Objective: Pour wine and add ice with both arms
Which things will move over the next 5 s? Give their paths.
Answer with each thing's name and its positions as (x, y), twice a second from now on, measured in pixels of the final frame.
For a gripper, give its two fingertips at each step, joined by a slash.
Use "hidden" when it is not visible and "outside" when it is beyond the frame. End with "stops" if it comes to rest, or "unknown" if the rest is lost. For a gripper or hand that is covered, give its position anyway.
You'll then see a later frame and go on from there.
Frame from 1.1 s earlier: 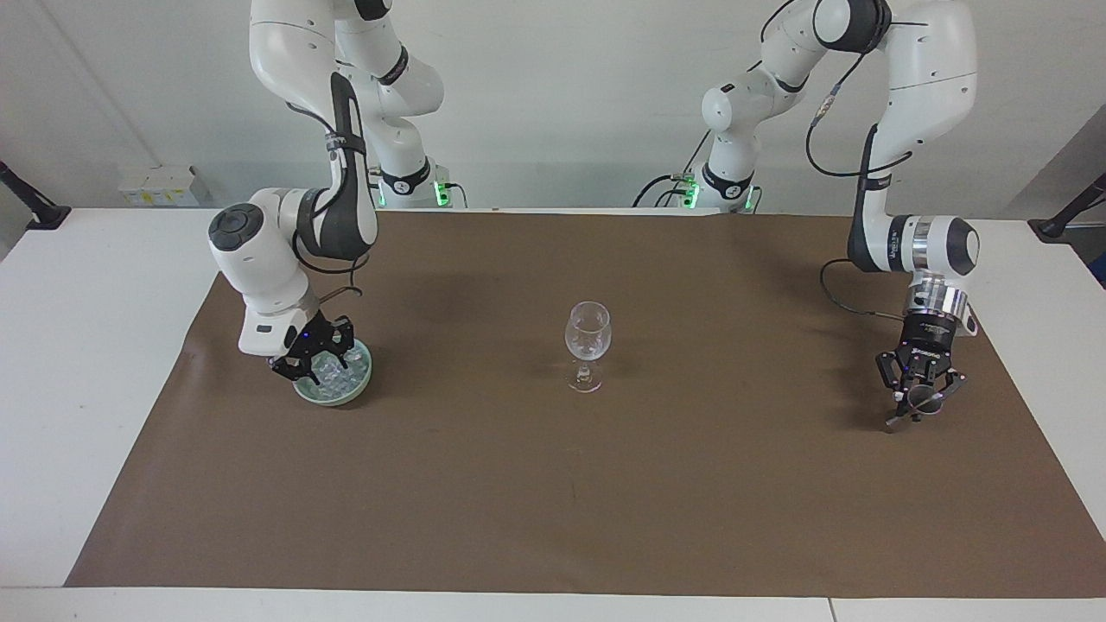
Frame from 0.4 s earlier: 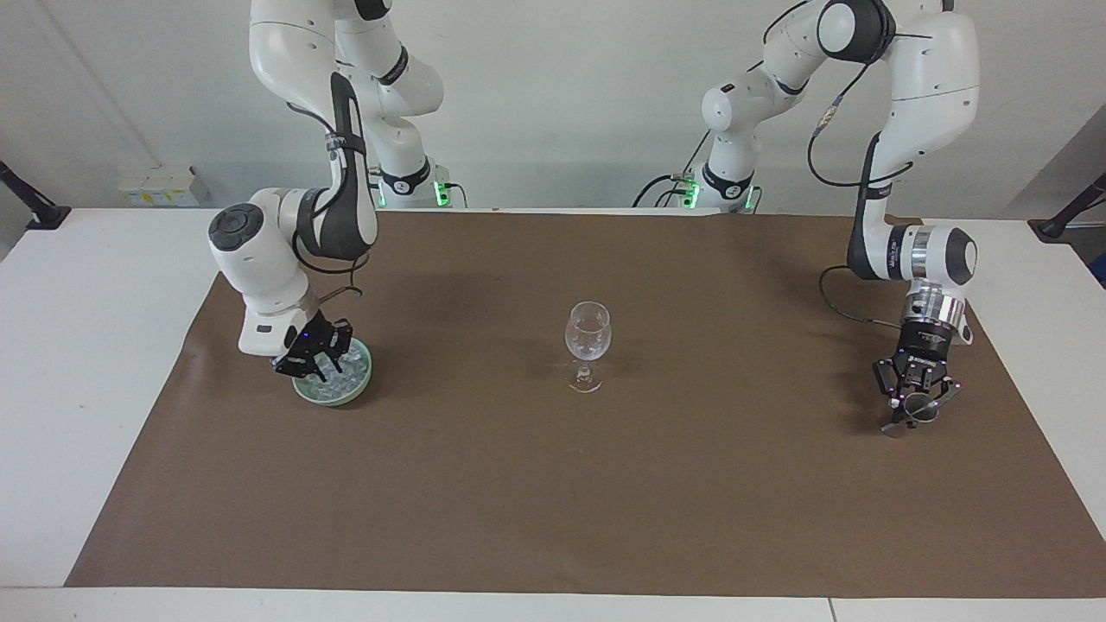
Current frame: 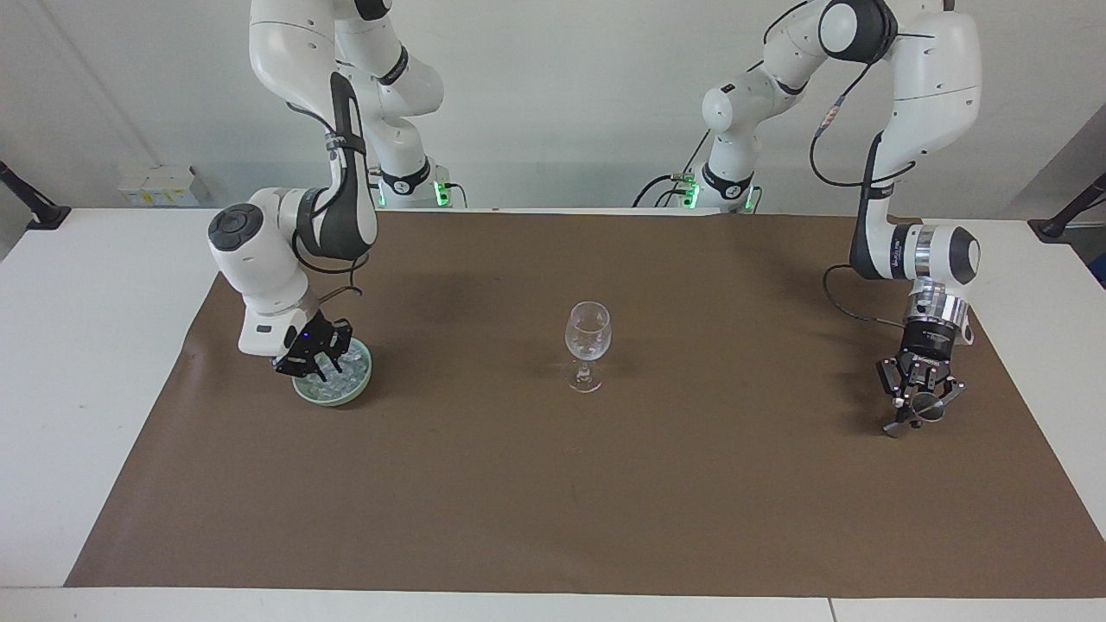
clear ice cube: (332, 370) (327, 363) (343, 348) (392, 330) (456, 317) (538, 309) (585, 309) (590, 319) (588, 340) stops
robot's left gripper: (917, 427)/(904, 423) (917, 428)/(901, 423) (926, 429)/(891, 417) (940, 428)/(886, 411) (956, 429)/(899, 411) (971, 422)/(910, 404) (960, 416)/(890, 398) (921, 411)/(857, 389) (892, 389)/(856, 364) (888, 353)/(890, 326) (872, 331)/(911, 318)
robot's right gripper: (324, 378)/(336, 371) (318, 368)/(332, 362) (337, 351)/(352, 348) (388, 332)/(403, 331) (467, 315)/(482, 314) (547, 309)/(562, 307) (577, 309)/(592, 307) (583, 318)/(598, 316) (578, 319)/(604, 314) (571, 310)/(624, 301) (510, 324)/(566, 322)

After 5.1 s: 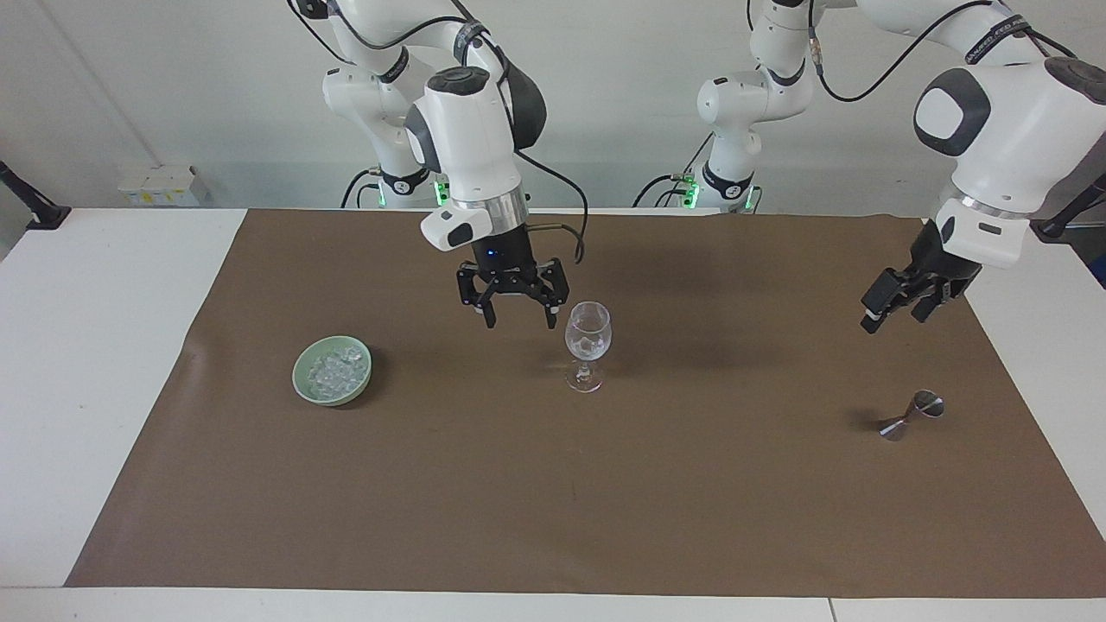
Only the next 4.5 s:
robot's left gripper: (870, 329)/(915, 318) (855, 311)/(916, 310) (862, 277)/(924, 275) (872, 248)/(936, 246) (875, 235)/(940, 232) (871, 230)/(935, 227) (868, 228)/(932, 226) (864, 227)/(928, 225) (855, 229)/(917, 228) (855, 229)/(918, 228)
robot's right gripper: (498, 325)/(553, 325) (413, 313)/(470, 321) (350, 285)/(409, 296) (296, 251)/(356, 260) (238, 210)/(301, 215) (243, 217)/(305, 222) (250, 208)/(313, 212) stops

